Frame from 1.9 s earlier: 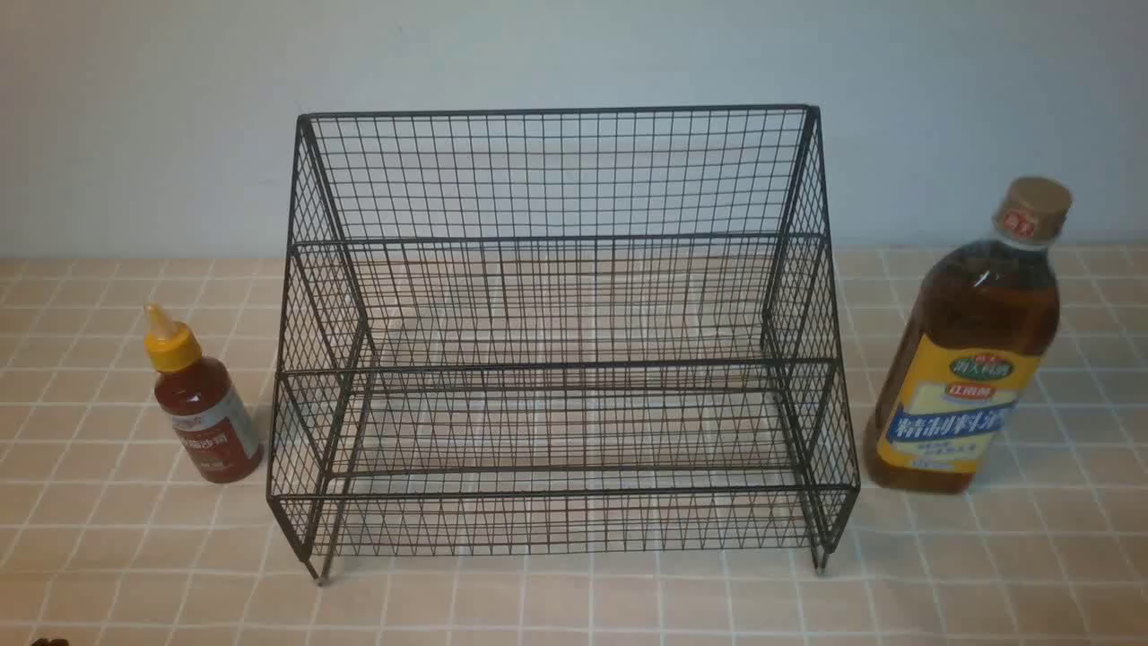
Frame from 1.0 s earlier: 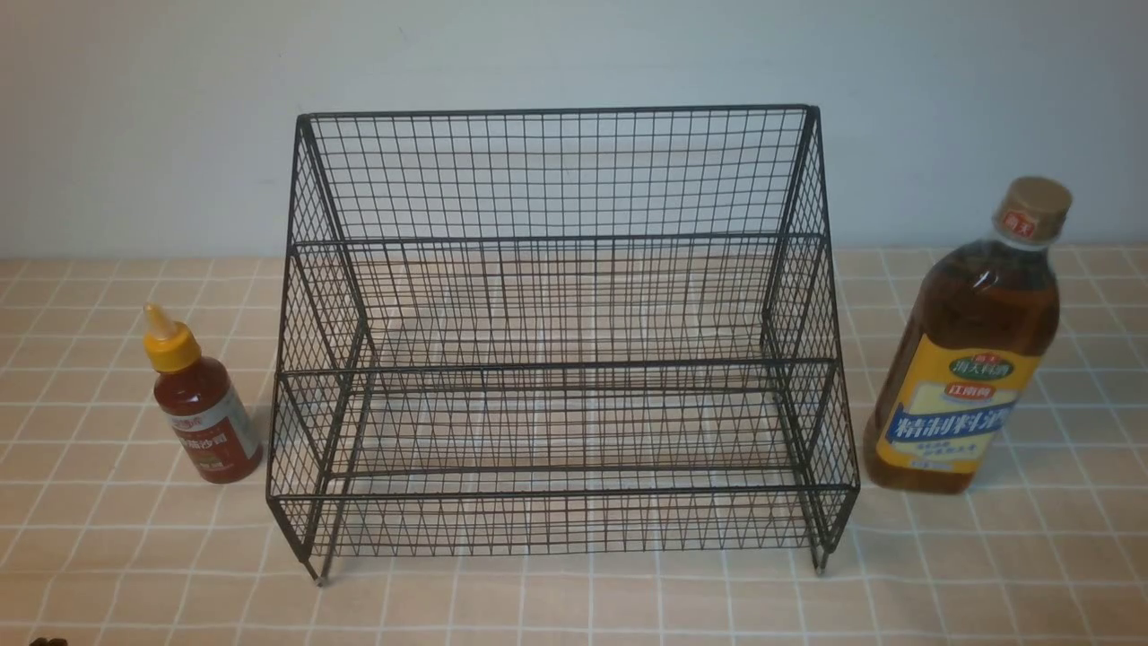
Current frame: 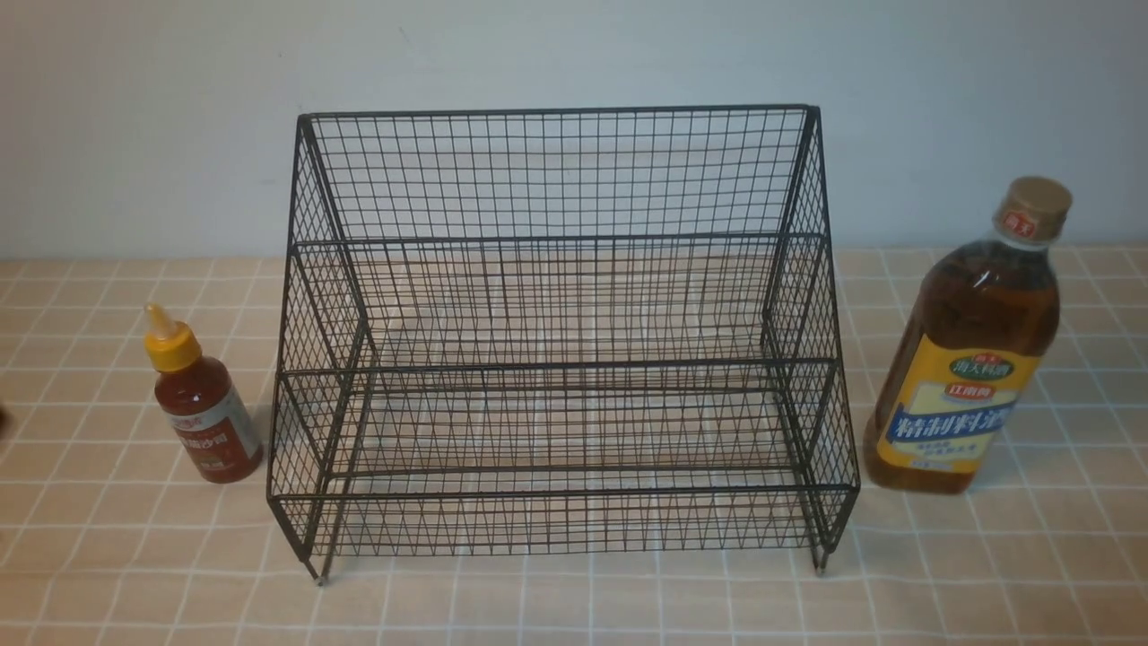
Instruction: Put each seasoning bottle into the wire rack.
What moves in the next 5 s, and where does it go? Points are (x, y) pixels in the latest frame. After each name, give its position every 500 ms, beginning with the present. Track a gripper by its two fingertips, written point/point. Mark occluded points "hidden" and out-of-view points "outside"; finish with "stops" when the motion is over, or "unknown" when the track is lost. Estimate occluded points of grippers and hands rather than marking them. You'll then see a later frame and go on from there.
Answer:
red sauce bottle with yellow cap: (204, 406) (204, 406) (204, 406) (202, 406) (197, 406) (127, 321) (186, 267) (396, 382) (419, 433) (422, 462) (424, 458)
robot's left gripper: outside (97, 360)/(97, 360) (91, 292)/(115, 291) (110, 318)/(200, 322) (156, 352)/(194, 353) (19, 211)/(73, 212) (153, 156)/(213, 158) (372, 298)/(421, 308) (406, 354)/(452, 363) (395, 397)/(451, 409) (359, 267)/(424, 279)

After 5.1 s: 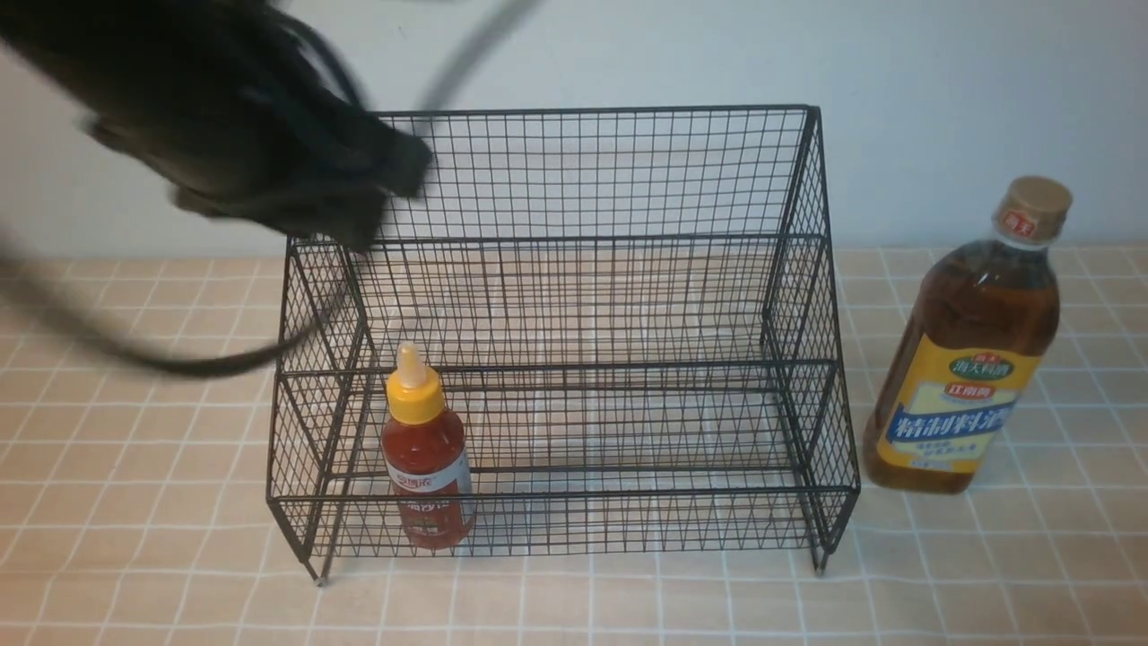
large cooking wine bottle with yellow label: (967, 350) (967, 350) (967, 350) (967, 350) (967, 350) (967, 350) (967, 350) (967, 350) (967, 350) (967, 350) (1015, 299)
robot's left gripper: (322, 220)/(368, 229) outside outside (14, 623)/(14, 623) outside stops
robot's right gripper: outside outside outside outside outside outside outside outside outside (988, 174)/(1079, 172) (974, 238)/(1025, 231)

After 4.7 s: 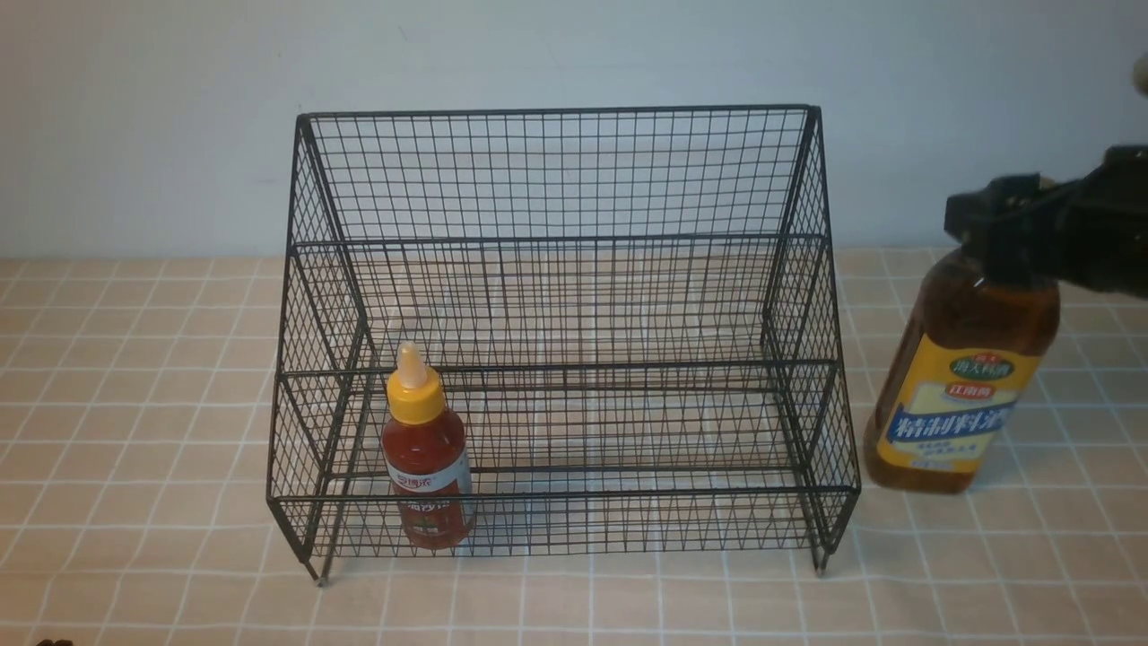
large cooking wine bottle with yellow label: (967, 350) (1058, 255) (1073, 150) (868, 159) (752, 228) (736, 299) (723, 311) stops
robot's right gripper: (958, 223)/(1043, 220) (1028, 210)/(1086, 198) outside outside (727, 87)/(775, 76) (707, 183)/(752, 168) (756, 37)/(839, 15) outside outside outside outside

